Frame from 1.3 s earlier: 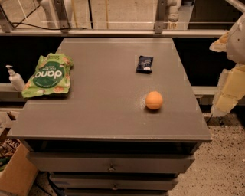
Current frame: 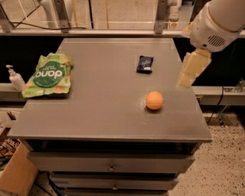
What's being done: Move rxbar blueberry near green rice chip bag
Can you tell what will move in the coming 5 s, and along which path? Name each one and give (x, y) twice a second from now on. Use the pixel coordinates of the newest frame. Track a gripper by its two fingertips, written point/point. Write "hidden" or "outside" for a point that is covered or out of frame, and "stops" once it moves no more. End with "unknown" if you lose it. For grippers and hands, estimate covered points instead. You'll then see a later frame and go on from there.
dark blue snack bar: (145, 64) (145, 64) (145, 64) (145, 64) (145, 64) (145, 64) (145, 64) (142, 61) (143, 59) (139, 56) (130, 54)
robot gripper: (181, 87)/(182, 34) (171, 80)/(174, 36) (161, 73)/(166, 38) (153, 70)/(159, 42) (147, 72)/(155, 47) (145, 74)/(153, 51) (144, 73)/(151, 56) (147, 67)/(149, 60) (150, 62)/(150, 59) (148, 57)/(147, 54) (140, 56)/(139, 52)

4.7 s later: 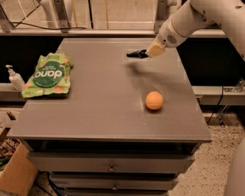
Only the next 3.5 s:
dark blue snack bar: (138, 54) (123, 58) (102, 68) (85, 79) (76, 85) (72, 90) stops
robot gripper: (147, 56)/(147, 52) (133, 59)/(132, 55) (111, 68)/(110, 64) (93, 78)/(92, 75) (83, 85)/(82, 78) (78, 91)/(77, 77) (82, 96)/(80, 69) (88, 100)/(84, 60)

